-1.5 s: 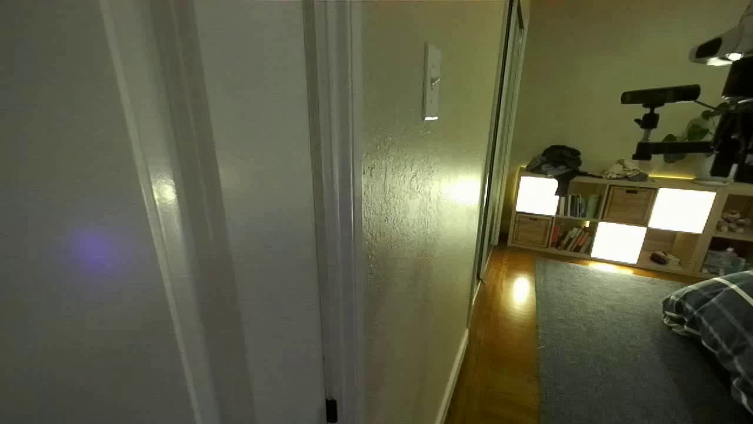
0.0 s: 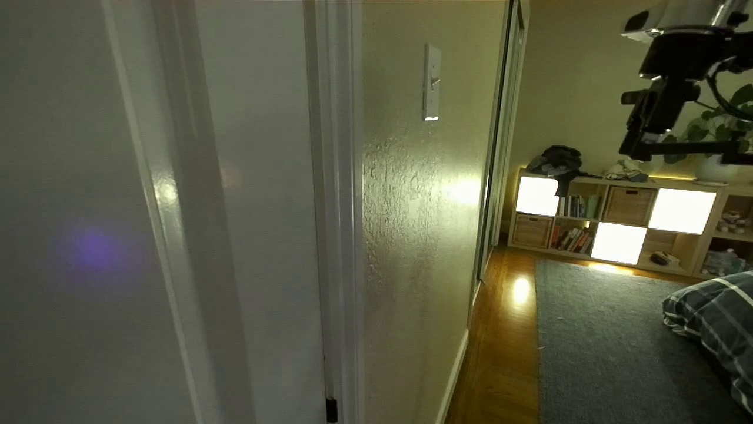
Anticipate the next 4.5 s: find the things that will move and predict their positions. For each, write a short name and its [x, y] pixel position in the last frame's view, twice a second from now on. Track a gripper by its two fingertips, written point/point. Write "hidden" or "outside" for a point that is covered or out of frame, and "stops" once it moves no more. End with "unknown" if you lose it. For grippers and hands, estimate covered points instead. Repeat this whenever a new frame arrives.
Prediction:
black robot gripper: [622, 154]/[628, 155] [584, 153]/[590, 154] [561, 152]/[567, 154] [533, 139]/[538, 141] [494, 111]/[499, 113] [460, 83]/[465, 86] [440, 70]/[444, 74] [435, 80]/[439, 84] [449, 93]/[453, 96] [479, 105]/[483, 107]

